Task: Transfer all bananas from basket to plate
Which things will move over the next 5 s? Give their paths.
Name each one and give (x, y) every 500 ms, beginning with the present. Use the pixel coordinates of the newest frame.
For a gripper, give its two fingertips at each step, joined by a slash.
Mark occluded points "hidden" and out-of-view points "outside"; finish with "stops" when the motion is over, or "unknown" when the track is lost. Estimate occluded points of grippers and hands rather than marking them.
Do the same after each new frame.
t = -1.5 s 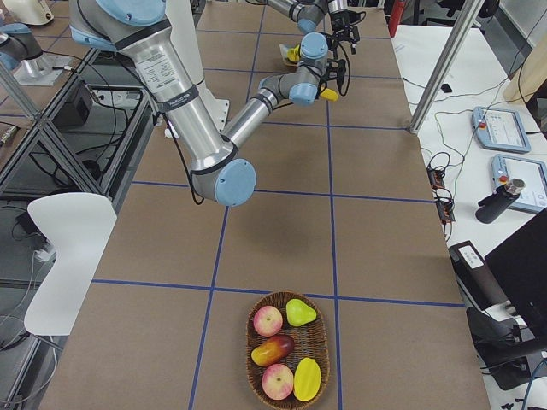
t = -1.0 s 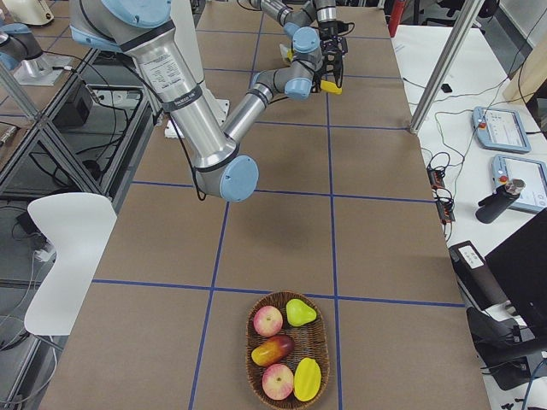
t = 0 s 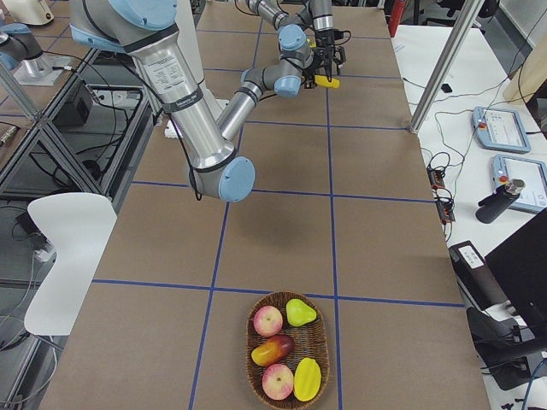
yellow banana: (325, 81) (324, 81) (324, 82) (324, 82) (323, 83) (322, 83) (321, 84) (321, 83) (318, 81) (312, 69) (302, 46)
robot's left gripper: (319, 78)/(338, 75) (317, 82)/(336, 79) (319, 84)/(338, 82) (318, 87)/(338, 85) (317, 90)/(336, 88) (318, 91)/(333, 90) (321, 92)/(329, 91) (320, 91)/(329, 91) (319, 91)/(327, 90) (309, 77)/(315, 77) (305, 56)/(308, 56)
robot's right gripper: (315, 76)/(314, 85) (314, 76)/(314, 85) (314, 77)/(313, 86) (313, 77)/(313, 87) (313, 77)/(313, 87) (313, 78)/(313, 87) (313, 78)/(312, 87) (312, 69)/(311, 88) (315, 67)/(314, 89) (327, 80)/(326, 102) (335, 97)/(336, 119)

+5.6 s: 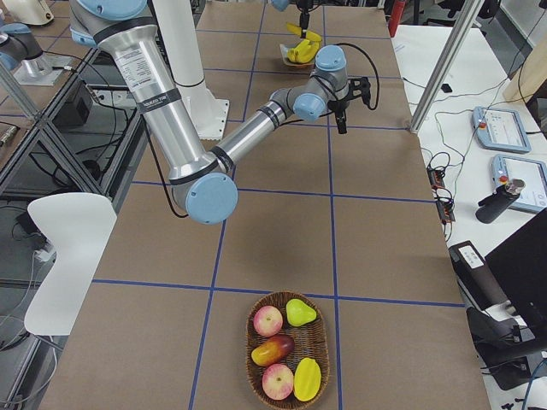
yellow banana: (304, 33) (306, 36) (308, 39) (309, 41) (309, 42) (308, 44) (308, 48) stops
robot's left gripper: (301, 38)/(302, 38) (300, 37)/(300, 38) (304, 42)/(304, 43) (306, 45)/(307, 46) (306, 46)/(306, 47) (306, 46)/(306, 47) (305, 43)/(305, 44) (309, 41)/(309, 42) (321, 30)/(321, 33) (329, 10)/(327, 18) outside
robot's right gripper: (341, 113)/(344, 133) (343, 128)/(347, 148) (339, 140)/(344, 159) (338, 142)/(343, 161) (338, 142)/(343, 161) (339, 142)/(344, 161) (339, 143)/(344, 161) (341, 151)/(347, 170) (342, 178)/(348, 199) (329, 226)/(335, 250) (307, 248)/(308, 276)

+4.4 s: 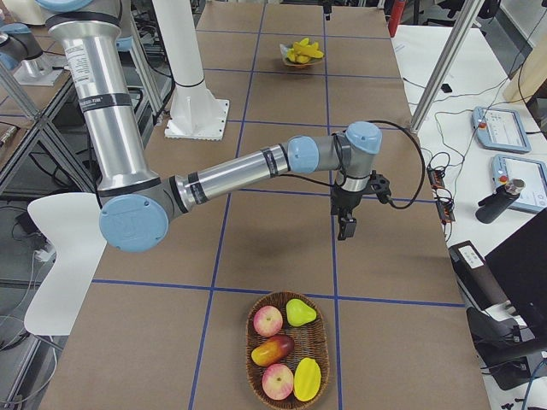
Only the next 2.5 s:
robot's left gripper: (329, 13)/(327, 20) outside/(327, 4) outside outside stops
robot's right gripper: (334, 215)/(341, 238) (311, 246)/(313, 274) (304, 248)/(304, 277) (300, 277)/(298, 308) (302, 276)/(300, 306) (304, 271)/(302, 302)

